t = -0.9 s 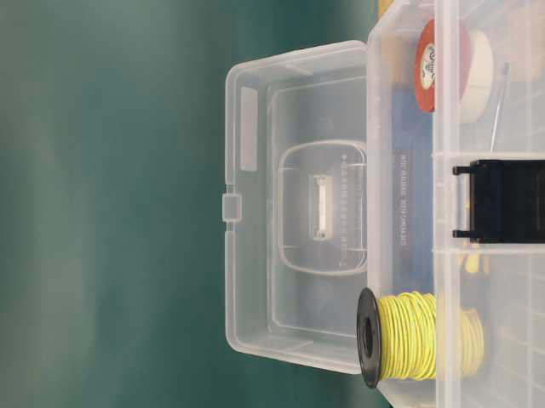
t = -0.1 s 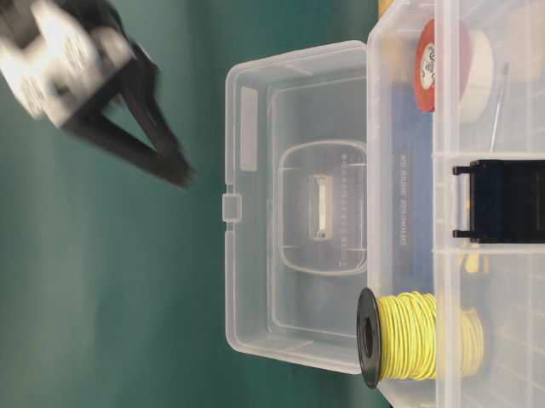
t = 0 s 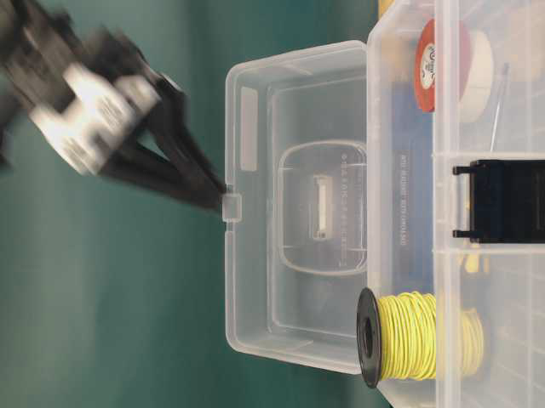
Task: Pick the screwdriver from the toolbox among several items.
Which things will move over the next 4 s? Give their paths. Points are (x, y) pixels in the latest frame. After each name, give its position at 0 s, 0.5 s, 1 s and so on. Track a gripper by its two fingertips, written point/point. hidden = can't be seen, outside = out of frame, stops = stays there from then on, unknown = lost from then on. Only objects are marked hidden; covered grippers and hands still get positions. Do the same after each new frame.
yellow and black screwdriver: (485, 200) (485, 200) (485, 200) (380, 199) (422, 218) hidden hidden hidden hidden
black and white robot gripper: (224, 209)/(227, 194) (432, 245)/(416, 209) (492, 236)/(476, 212) (387, 226)/(385, 209) (442, 254)/(434, 232) outside outside outside (237, 90)/(257, 66)

